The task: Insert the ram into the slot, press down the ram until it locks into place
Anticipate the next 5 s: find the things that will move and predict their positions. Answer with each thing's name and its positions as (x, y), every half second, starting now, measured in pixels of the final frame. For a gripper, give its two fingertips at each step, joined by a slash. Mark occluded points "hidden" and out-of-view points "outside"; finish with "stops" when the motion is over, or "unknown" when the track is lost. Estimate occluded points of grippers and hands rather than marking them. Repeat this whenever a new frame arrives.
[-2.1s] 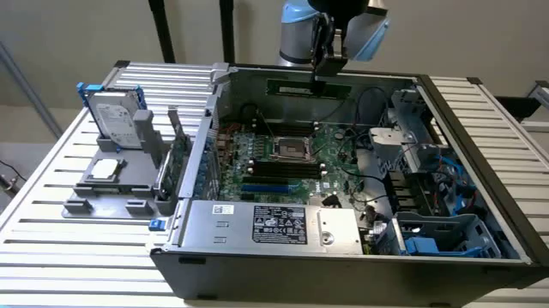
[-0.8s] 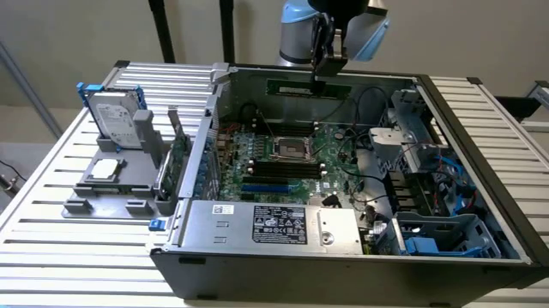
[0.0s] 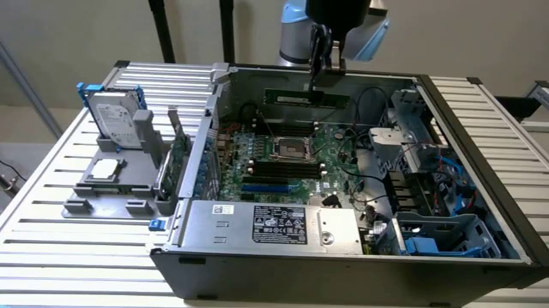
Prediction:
green RAM stick: (306, 98) (302, 103) (298, 108) (295, 112) (291, 117) (289, 120) (288, 123) (290, 127) (292, 131) (292, 134) (292, 138)
gripper: (314, 96)/(314, 97) (306, 102)/(306, 103) (299, 106)/(300, 108) (298, 111)/(298, 112) (297, 114)/(298, 115) (296, 117)/(297, 118) (296, 120)/(296, 121) (296, 124)/(297, 125) (298, 128)/(299, 129) (299, 132)/(299, 133) (298, 136)/(299, 137)

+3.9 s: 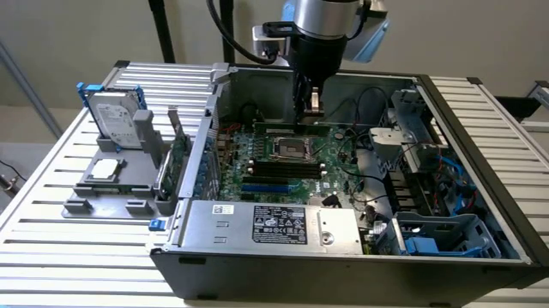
green RAM stick: (292, 130) (292, 134) (292, 137) (292, 141) (292, 144) (292, 149) (291, 153) (290, 156) (290, 159) stops
gripper: (298, 127)/(298, 128) (299, 131)/(299, 132) (299, 135)/(299, 136) (298, 139)/(298, 140) (297, 143)/(298, 144) (297, 147)/(297, 148) (296, 151)/(296, 152) (295, 154)/(295, 155) (294, 156)/(294, 157) stops

